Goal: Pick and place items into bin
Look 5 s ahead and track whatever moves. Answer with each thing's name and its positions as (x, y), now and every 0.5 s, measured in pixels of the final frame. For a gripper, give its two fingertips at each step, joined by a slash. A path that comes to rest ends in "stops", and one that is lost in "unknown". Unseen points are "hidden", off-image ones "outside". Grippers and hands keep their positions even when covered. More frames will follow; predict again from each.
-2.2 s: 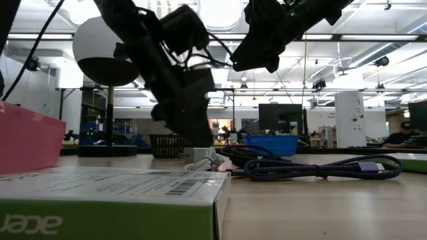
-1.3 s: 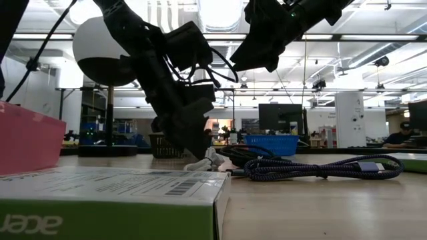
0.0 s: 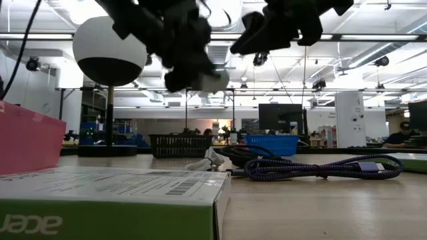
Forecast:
white power adapter: (211, 81) (212, 68) (212, 56) (213, 43) (214, 40) (214, 37) (214, 38) (218, 48) (226, 65) (234, 82) (239, 92)
robot's left gripper: (215, 92)/(219, 79) (216, 66)/(218, 51) (216, 66)/(218, 50) (219, 55)/(218, 37) (220, 52)/(219, 33) (220, 49)/(219, 29) (220, 48)/(218, 27) (220, 55)/(221, 31) (218, 52)/(218, 28) (211, 55)/(215, 35) (205, 43)/(209, 23)
robot's right gripper: (238, 53)/(230, 52) (227, 37)/(220, 32) (225, 57)/(214, 45) (219, 50)/(210, 39) (219, 45)/(209, 33) (218, 42)/(211, 34) (217, 40)/(212, 35) (217, 41)/(213, 38) (228, 63)/(224, 60) (236, 86)/(234, 84) (237, 94)/(237, 94)

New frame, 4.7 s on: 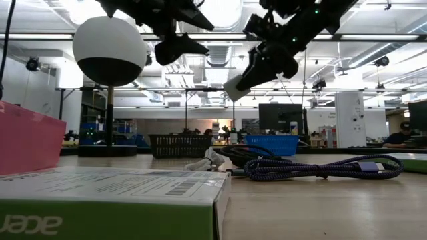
white power adapter: (237, 88) (243, 96) (259, 109) (275, 126) (275, 131) hidden hidden hidden hidden hidden hidden
robot's left gripper: (208, 51)/(212, 31) (204, 40)/(208, 20) stops
robot's right gripper: (237, 90)/(236, 89) (241, 98)/(241, 97) (258, 110)/(260, 111) (274, 128)/(275, 128) (275, 135)/(276, 135) (276, 136)/(277, 136) (275, 136)/(277, 136) (273, 124)/(276, 125) (262, 107)/(262, 110) (256, 103)/(256, 107) (249, 113)/(249, 119)

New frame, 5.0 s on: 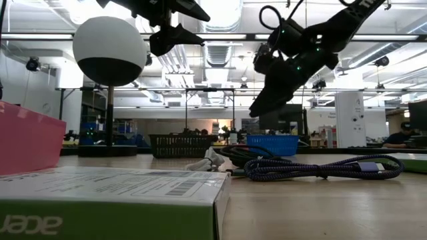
small red adapter: hidden hidden hidden hidden hidden hidden hidden hidden (245, 145) (245, 124) (258, 116)
robot's right gripper: (249, 113)/(249, 119) (241, 137)/(243, 141) (232, 148)/(235, 151) (236, 150)/(237, 151) (236, 150)/(237, 151) (238, 151)/(238, 152) (238, 151)/(238, 152) (238, 151)/(239, 152) (241, 151)/(241, 152) (242, 123)/(244, 125) (256, 110)/(259, 112)

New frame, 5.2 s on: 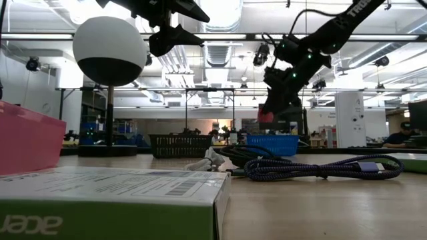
small red adapter: (265, 115) (271, 132) hidden hidden hidden hidden hidden hidden hidden hidden hidden
robot's left gripper: (203, 42)/(208, 22) (203, 42)/(208, 22) (203, 42)/(208, 22) (203, 42)/(208, 22) (203, 42)/(208, 22) (206, 53)/(212, 34) (207, 100)/(221, 78) (201, 120)/(221, 99) (195, 144)/(217, 125) (193, 159)/(216, 141) (206, 160)/(229, 140)
robot's right gripper: (262, 116)/(266, 118) (267, 132)/(273, 134) (272, 136)/(278, 138) (270, 133)/(277, 136) (257, 95)/(261, 102) (257, 58)/(258, 67) (257, 72)/(258, 80) (255, 80)/(257, 88) stops

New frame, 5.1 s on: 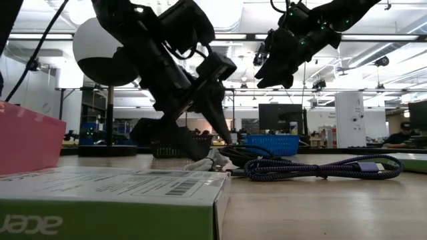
bundled white cable: (207, 163) (207, 163) (207, 163) (199, 163) (193, 154) (187, 143) (183, 77) (128, 58) (61, 51) hidden hidden
robot's left gripper: (206, 162)/(229, 143) (205, 164)/(226, 147) (210, 160)/(222, 150) (213, 157)/(218, 153) (214, 155)/(216, 154) (216, 133)/(217, 132) (215, 76)/(216, 74) (159, 12)/(160, 10) (80, 42)/(80, 40) (45, 76)/(44, 75) (5, 123)/(5, 122)

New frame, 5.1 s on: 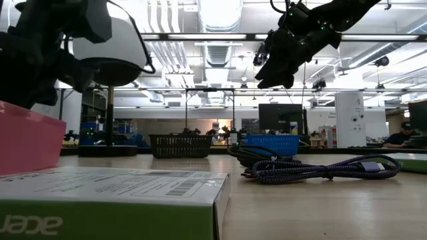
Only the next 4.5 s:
robot's left gripper: (3, 129)/(3, 129) (1, 140)/outside (9, 136)/(6, 133) (41, 108)/(39, 102) (130, 61)/(130, 51) (170, 29)/(171, 16) (171, 31)/(172, 19) stops
robot's right gripper: (255, 80)/(257, 88) (255, 80)/(257, 88) (255, 80)/(257, 88) (255, 80)/(257, 88) (255, 80)/(257, 88) (255, 81)/(257, 89) (254, 72)/(253, 82) (257, 60)/(251, 71) (266, 94)/(259, 106) (276, 139)/(268, 153)

